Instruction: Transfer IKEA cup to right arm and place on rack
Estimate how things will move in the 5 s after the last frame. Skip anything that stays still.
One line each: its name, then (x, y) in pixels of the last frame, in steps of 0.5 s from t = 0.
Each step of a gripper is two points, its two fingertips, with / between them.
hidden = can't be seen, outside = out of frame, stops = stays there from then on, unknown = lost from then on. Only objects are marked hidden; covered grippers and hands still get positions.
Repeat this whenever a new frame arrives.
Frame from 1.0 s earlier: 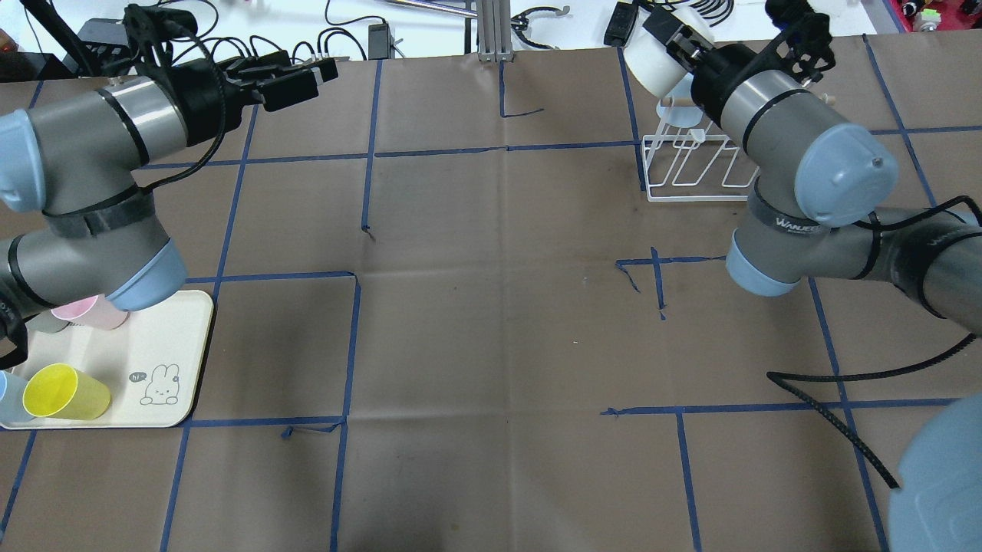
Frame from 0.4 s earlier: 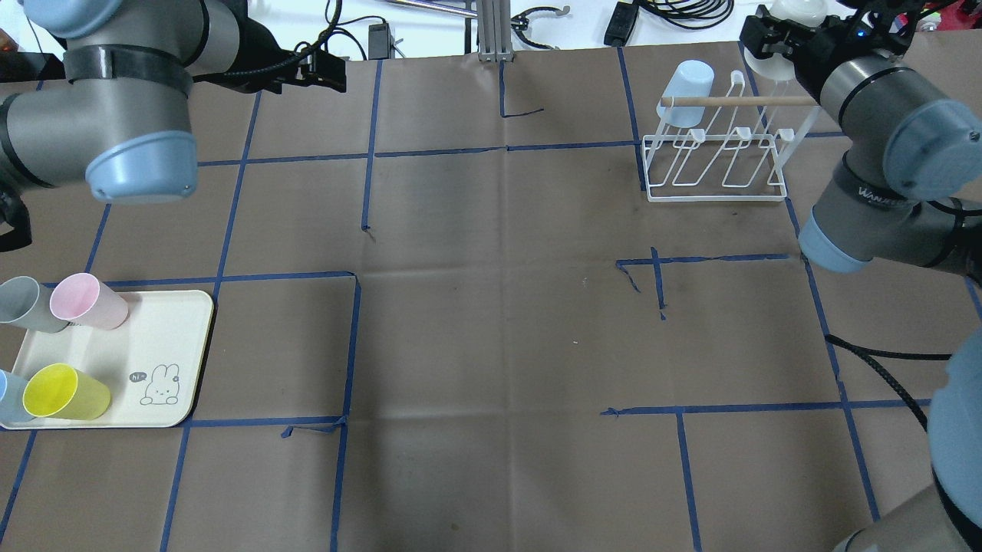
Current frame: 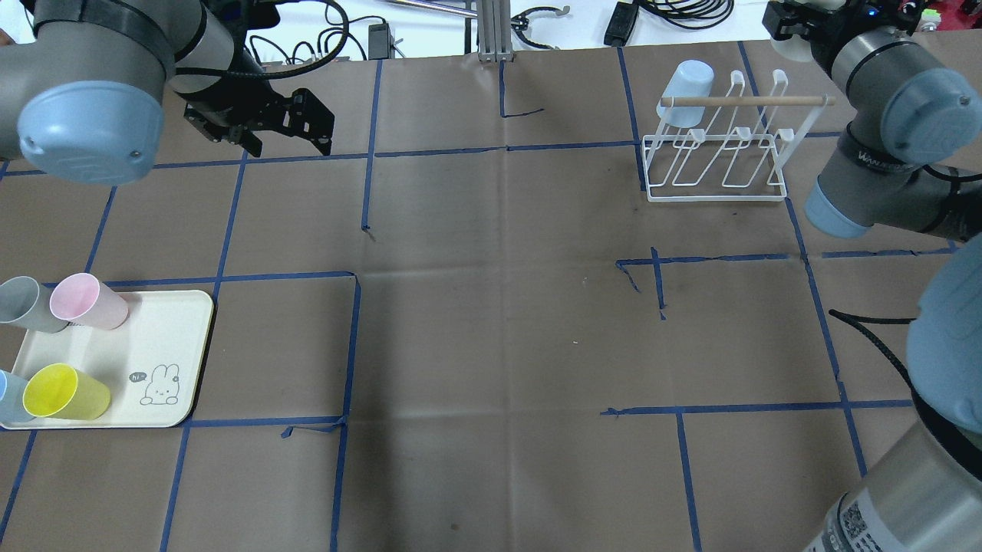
white cup: (799, 26) (797, 25) (790, 40) (784, 58) (778, 75) (773, 93) (772, 95) (772, 95) (772, 95) (772, 95) hidden
robot's left gripper: (262, 148)/(325, 146) (222, 197)/(294, 196) (212, 205)/(286, 202) (217, 205)/(293, 197) (218, 196)/(294, 195) (216, 187)/(292, 187) stops
robot's right gripper: outside outside (770, 21)/(810, 21) (764, 39)/(803, 40) (768, 45)/(807, 46) (764, 44)/(821, 46) (770, 23)/(830, 25) (783, 5)/(847, 8) (768, 38)/(833, 47) (714, 106)/(782, 116) (642, 160)/(716, 155)

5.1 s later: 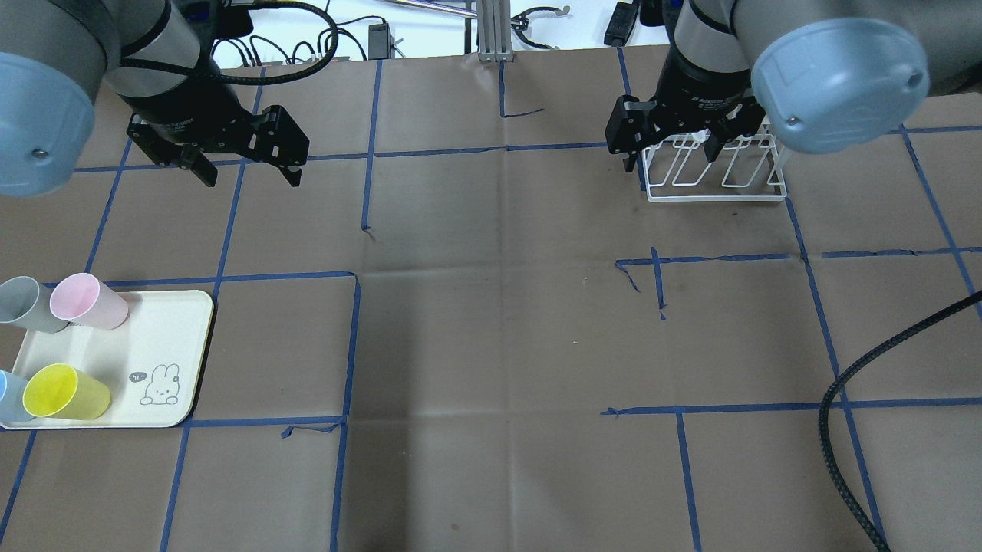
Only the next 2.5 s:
robot's right gripper: (630, 166)/(705, 158) (637, 164)/(715, 156) (653, 170)/(735, 165) (657, 182)/(740, 176) stops

